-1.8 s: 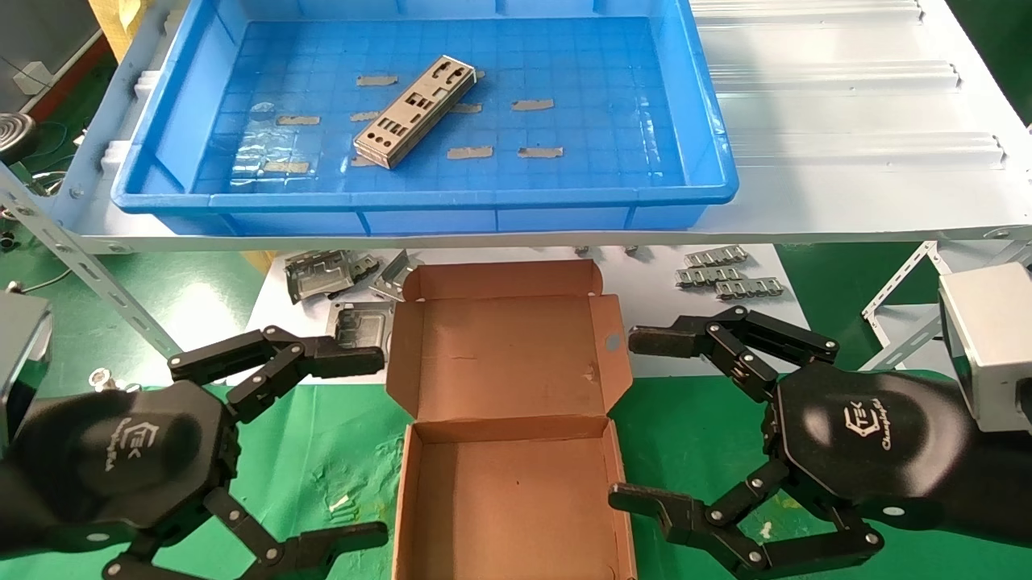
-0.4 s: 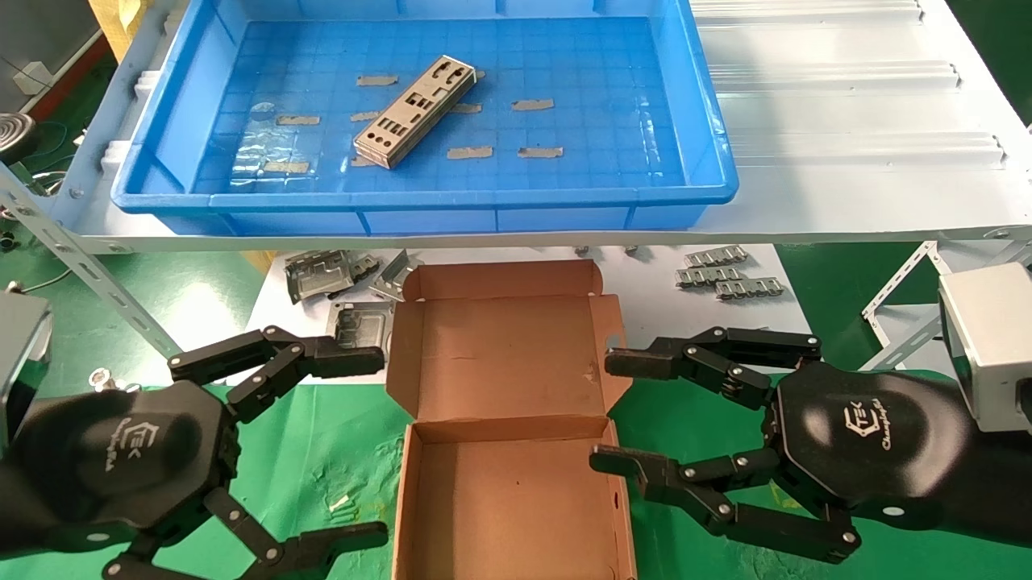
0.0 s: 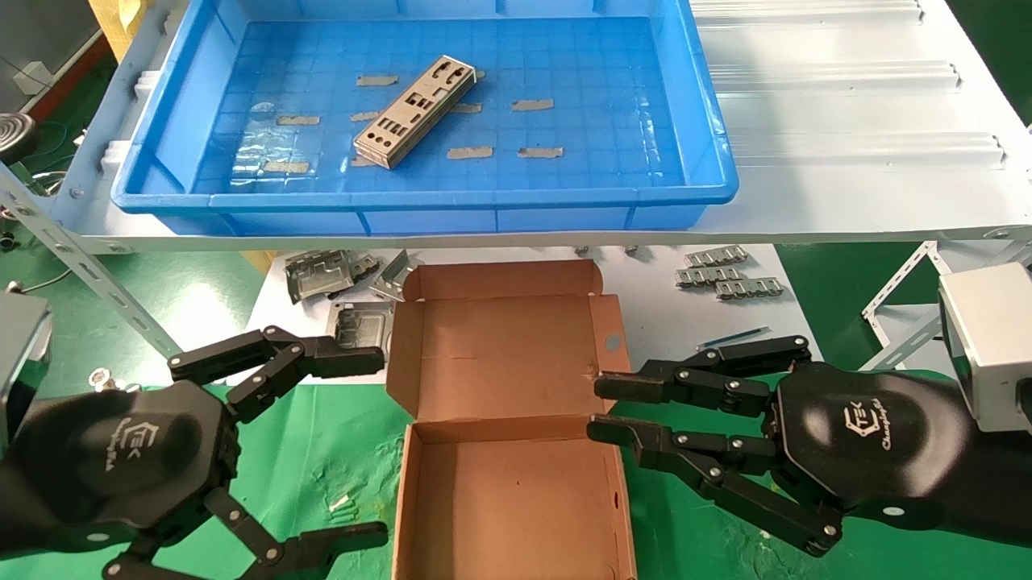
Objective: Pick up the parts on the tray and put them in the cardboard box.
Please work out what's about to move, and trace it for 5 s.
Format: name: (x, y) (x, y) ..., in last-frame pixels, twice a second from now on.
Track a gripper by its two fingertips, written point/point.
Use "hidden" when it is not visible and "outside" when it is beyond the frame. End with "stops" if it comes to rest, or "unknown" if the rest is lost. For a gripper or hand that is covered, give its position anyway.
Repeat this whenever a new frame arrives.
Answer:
metal I/O shield plate: (414, 106) (414, 106) (414, 106) (414, 106) (414, 106) (414, 106) (414, 106) (415, 101) (411, 84) (410, 85) (411, 95)
robot's left gripper: (410, 505)/(411, 363) (410, 499)/(411, 358) (438, 271)/(413, 180) (497, 103)/(454, 50) (500, 81)/(453, 39) (495, 87)/(448, 46) (495, 89)/(453, 53) (490, 77)/(463, 54) (483, 54)/(463, 38) (483, 61)/(464, 45) (483, 69)/(463, 53)
robot's right gripper: (663, 458)/(668, 402) (662, 434)/(663, 422) (662, 432)/(663, 424) (662, 432)/(663, 424) (662, 435)/(663, 422) (663, 458)/(668, 402) (675, 499)/(685, 375) (689, 526)/(699, 361) stops

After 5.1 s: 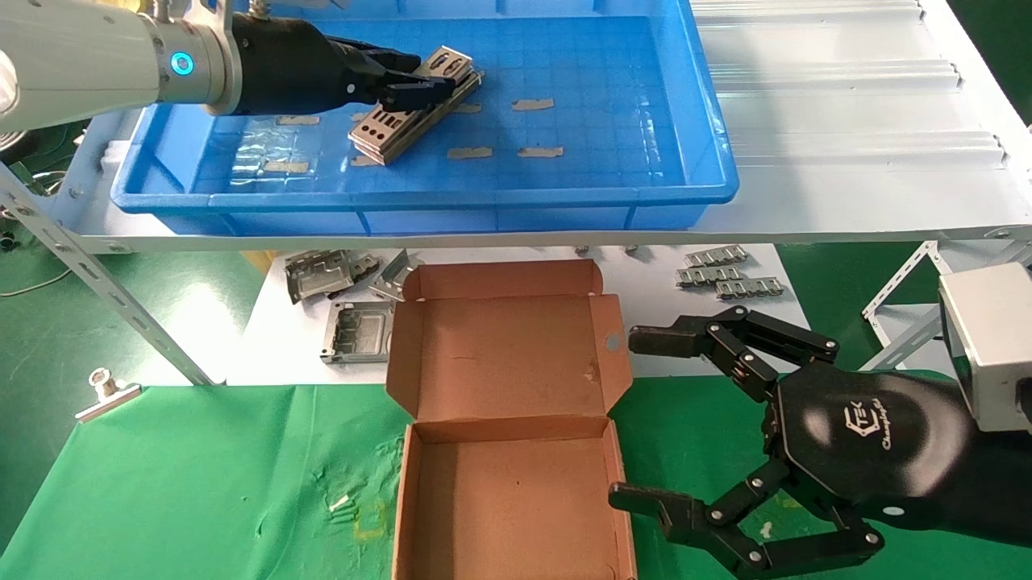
metal I/O shield plate: (411, 97) (413, 101) (412, 98) (417, 131) (426, 189) (435, 247) (483, 404) (518, 478) stops
robot's left gripper: (484, 69)/(463, 52) (489, 72)/(462, 50) (485, 66)/(465, 50) (482, 37)/(464, 23) (499, 28)/(483, 11) (502, 147)/(494, 119) (550, 399)/(549, 366) (583, 483)/(584, 453) (579, 479)/(579, 450) (585, 480)/(582, 433) (591, 488)/(583, 409)

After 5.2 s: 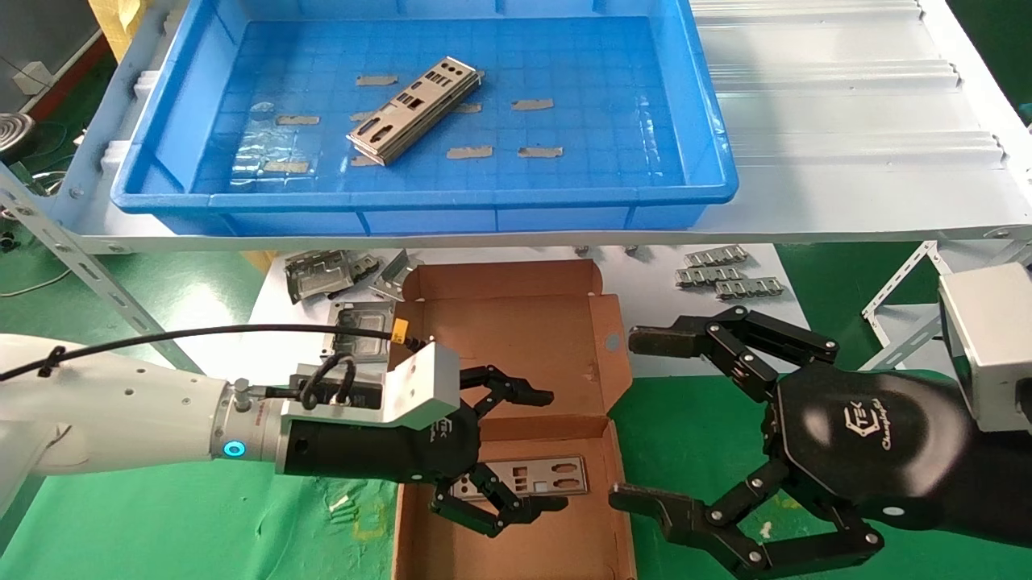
robot's left gripper: (587, 488)/(578, 404) (559, 468)/(547, 377) (517, 451)/(504, 355) (469, 456)/(459, 346) (419, 494)/(418, 358) (403, 515)/(407, 367) (407, 509)/(410, 365) stops

